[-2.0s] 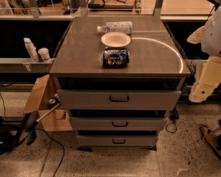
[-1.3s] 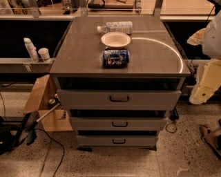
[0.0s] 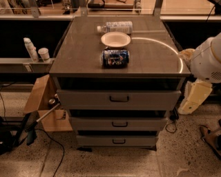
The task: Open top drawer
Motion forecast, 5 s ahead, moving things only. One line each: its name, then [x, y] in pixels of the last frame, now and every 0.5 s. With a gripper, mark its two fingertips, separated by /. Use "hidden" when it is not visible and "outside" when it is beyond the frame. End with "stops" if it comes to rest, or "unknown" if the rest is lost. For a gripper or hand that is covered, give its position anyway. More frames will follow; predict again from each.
robot gripper: [179, 54]/[181, 112] [172, 64]/[173, 117] [166, 70]/[167, 119] [165, 73]/[167, 119] [164, 77]/[166, 120] [163, 80]/[165, 121] [162, 84]/[163, 123] [161, 88]/[160, 130] [158, 90]/[157, 130] [155, 91]/[154, 128] [154, 90]/[153, 126]

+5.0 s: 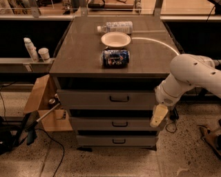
gray drawer with black handle: [119, 95] [119, 95] [119, 95] [119, 95] [119, 96] [119, 97] [119, 99] [119, 103] [119, 105] stops
robot gripper: [154, 90]/[153, 126] [151, 87]/[149, 121] [150, 87]/[148, 121] [152, 88]/[150, 122] [154, 90]/[152, 124] [155, 92]/[154, 126] [156, 95]/[156, 131] [156, 103]/[164, 144] [156, 104]/[167, 145] [156, 102]/[167, 142] [160, 107]/[172, 148]

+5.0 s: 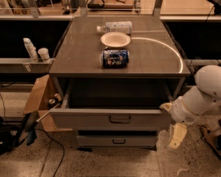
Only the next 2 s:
gray drawer with black handle: [119, 105] [119, 108] [119, 110] [119, 114] [119, 114]
robot gripper: [160, 107]/[172, 148] [164, 111]/[176, 154] [166, 117]/[180, 163] [167, 123]/[181, 171] [166, 123]/[181, 172]

